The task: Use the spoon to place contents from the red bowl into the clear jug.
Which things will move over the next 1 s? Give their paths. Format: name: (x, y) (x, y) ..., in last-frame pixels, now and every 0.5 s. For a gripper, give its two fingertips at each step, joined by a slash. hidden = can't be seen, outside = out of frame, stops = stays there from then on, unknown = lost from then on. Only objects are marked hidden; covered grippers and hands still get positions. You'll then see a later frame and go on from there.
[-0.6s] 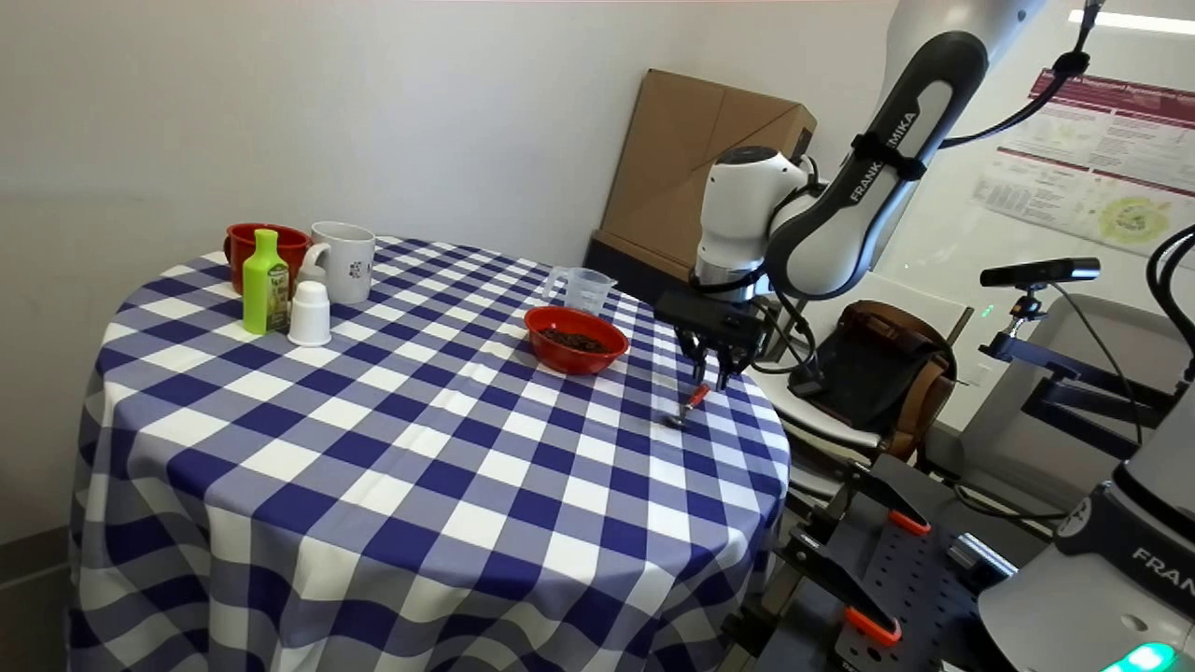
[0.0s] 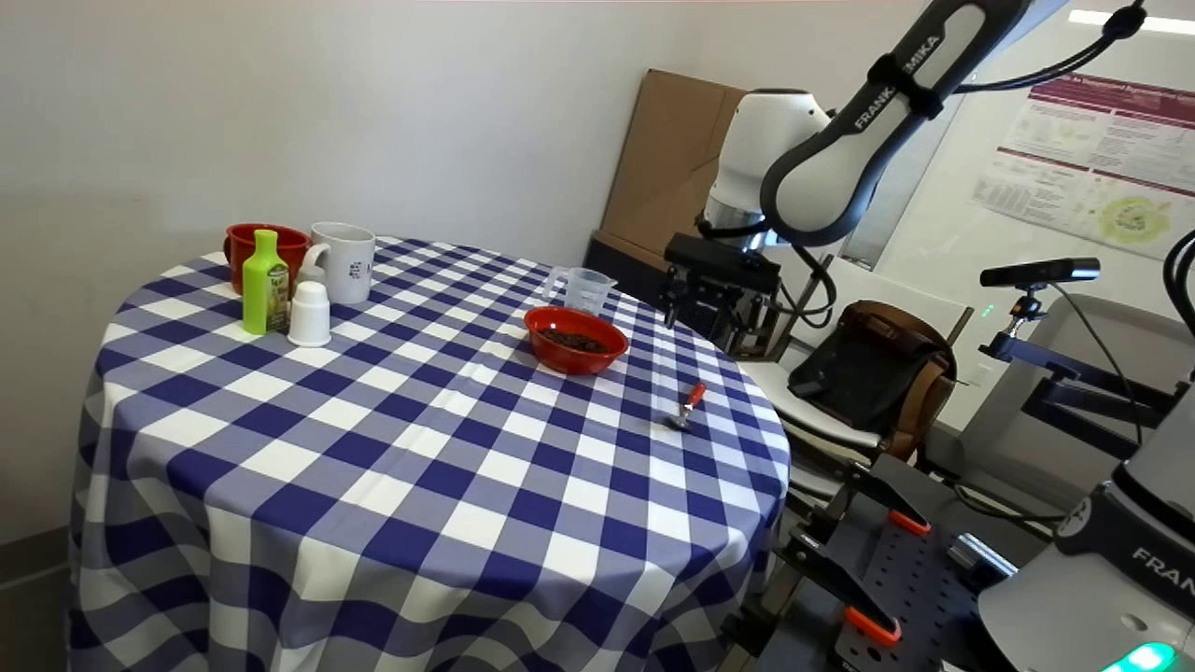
gripper: (721, 348)/(670, 328) (723, 296)/(663, 276) (749, 233)/(689, 213)

